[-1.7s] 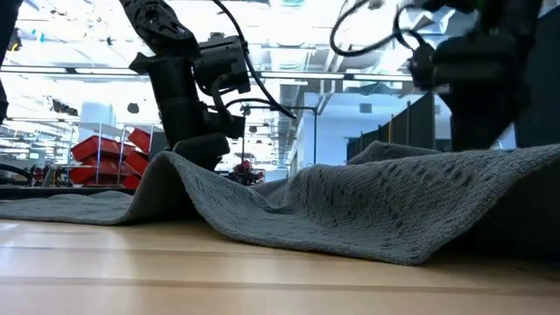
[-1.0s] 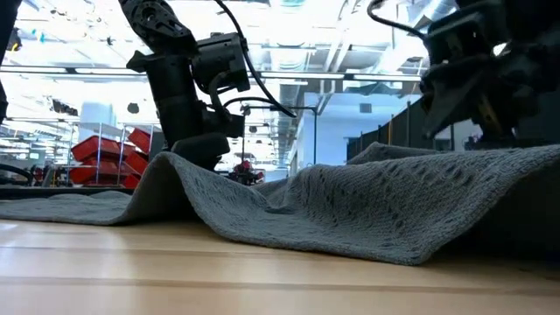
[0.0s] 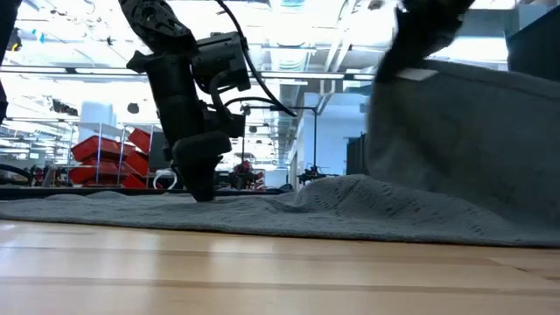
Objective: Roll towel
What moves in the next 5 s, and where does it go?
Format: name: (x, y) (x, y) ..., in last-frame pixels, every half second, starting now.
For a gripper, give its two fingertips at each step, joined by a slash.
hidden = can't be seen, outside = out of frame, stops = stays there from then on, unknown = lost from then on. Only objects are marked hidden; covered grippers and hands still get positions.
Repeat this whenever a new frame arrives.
gray towel: (359, 188) (344, 198) (328, 208) (319, 213) (319, 212) (317, 213) (312, 216) (307, 219) (306, 220) (297, 216) (289, 213)
left gripper: (207, 201)/(201, 199) (207, 202)/(202, 200) (208, 203)/(203, 201) (207, 203)/(202, 201) (206, 202)/(200, 200) (206, 192)/(201, 190) (209, 177)/(204, 175) (211, 162)/(206, 160) (183, 186)/(178, 184) (176, 193)/(171, 190) (171, 187)/(164, 184)
right gripper: (379, 81)/(385, 77) (401, 119)/(415, 121) (423, 157)/(446, 165) (435, 172)/(458, 181) (433, 153)/(443, 154) (433, 148)/(439, 146) (436, 153)/(442, 150) (439, 157)/(446, 155) (433, 185)/(440, 184) (420, 187)/(426, 187) (416, 185)/(422, 185)

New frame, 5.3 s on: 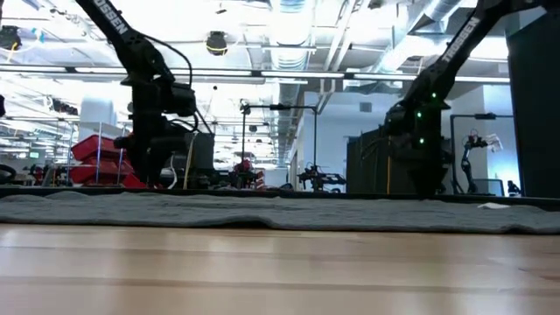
gray towel: (289, 213) (289, 213) (289, 212) (289, 212) (291, 206) (295, 200) (297, 193) (294, 187) (291, 181) (287, 176) (283, 185)
left gripper: (154, 189)/(144, 187) (151, 191)/(141, 190) (148, 194)/(137, 192) (144, 196)/(132, 195) (149, 181)/(139, 180) (156, 163)/(149, 161) (157, 143)/(152, 141) (131, 117)/(126, 116) (105, 92)/(100, 90) (75, 86)/(70, 84) (44, 110)/(38, 107)
right gripper: (423, 198)/(431, 198) (418, 198)/(425, 197) (413, 197)/(420, 196) (408, 195)/(413, 195) (414, 175)/(420, 174) (424, 150)/(429, 148) (437, 126)/(442, 124) (463, 106)/(469, 104) (489, 87)/(496, 84) (526, 98)/(531, 95) (558, 132)/(558, 130)

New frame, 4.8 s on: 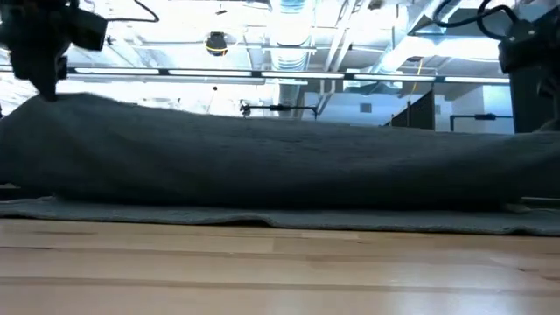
gray towel: (284, 174) (280, 200) (268, 203) (267, 203) (269, 199) (281, 186) (284, 184) (282, 187) (280, 191) (280, 200) (280, 209)
left gripper: (53, 101)/(48, 98) (30, 123)/(23, 122) (27, 120)/(20, 119) (42, 117)/(35, 115) (62, 109)/(56, 107) (99, 82)/(94, 81) (95, 88)/(89, 86) (82, 95)/(77, 93) (75, 93)/(69, 92) (58, 96)/(52, 94) (80, 101)/(75, 100)
right gripper: (558, 131)/(558, 129) (558, 133)/(558, 131) (558, 152)/(558, 151) (558, 155)/(558, 153) (553, 148)/(554, 146) (517, 112)/(522, 110) (533, 98)/(540, 97) outside outside outside outside

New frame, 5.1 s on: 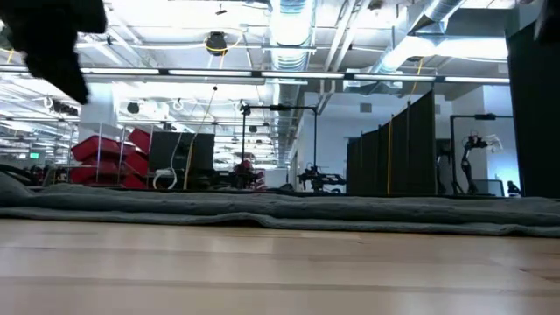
left gripper: (87, 102)/(81, 101) (189, 143)/(182, 142) (220, 167)/(212, 166) (232, 186)/(224, 185) (240, 198)/(231, 196) (240, 198)/(231, 196) (240, 198)/(231, 196) (235, 191)/(226, 189) (209, 155)/(201, 156) (176, 136)/(169, 138) (123, 177)/(116, 176)
right gripper: outside (385, 129)/(391, 131) (345, 144)/(351, 147) (294, 163)/(300, 166) (257, 153)/(261, 161) (258, 191)/(263, 197) (248, 197)/(255, 201) (230, 195)/(237, 203) (244, 190)/(249, 196) (261, 183)/(265, 187) (285, 176)/(290, 179)

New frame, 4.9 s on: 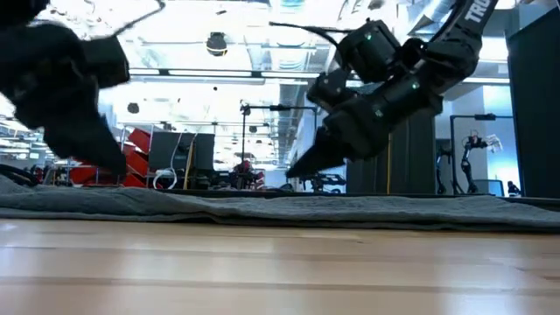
left gripper: (125, 173)/(118, 172) (115, 191)/(107, 191) (107, 200)/(98, 199) (153, 206)/(143, 205) (115, 203)/(105, 202) (97, 204)/(87, 203) (91, 206)/(83, 205) (84, 207)/(76, 205) (113, 205)/(102, 204) (120, 206)/(108, 205) (113, 208)/(103, 206)
right gripper: (285, 174)/(290, 178) (286, 182)/(291, 186) (286, 182)/(291, 186) (288, 175)/(292, 179) (296, 178)/(300, 181) (314, 180)/(318, 183) (338, 182)/(343, 184) (342, 163)/(348, 166) (334, 164)/(340, 167) (332, 177)/(340, 180) (335, 198)/(345, 200)

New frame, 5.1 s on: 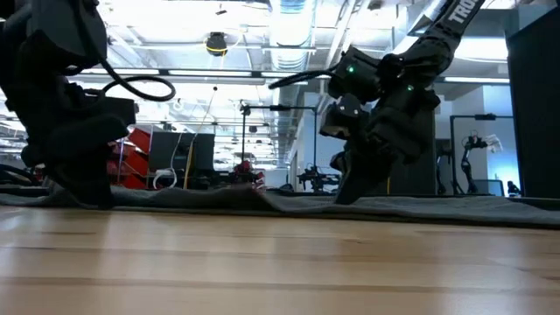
gray towel: (270, 205) (267, 204) (262, 203) (248, 201) (236, 200) (229, 199) (225, 198) (213, 197) (201, 196) (193, 195) (191, 195)
left gripper: (111, 208)/(101, 207) (106, 208)/(97, 207) (99, 208)/(89, 207) (81, 208)/(71, 207) (92, 171)/(83, 171) (164, 145)/(155, 146) (213, 190)/(204, 188) (205, 189)/(197, 188) (197, 189)/(190, 187) (191, 189)/(185, 187) (190, 189)/(184, 187)
right gripper: (336, 202)/(347, 204) (353, 199)/(363, 200) (370, 196)/(379, 197) (385, 198)/(391, 197) (395, 178)/(400, 176) (391, 184)/(396, 183) (391, 200)/(397, 200) (426, 207)/(433, 207) (460, 214)/(468, 214) (463, 214)/(471, 214) (415, 198)/(422, 198)

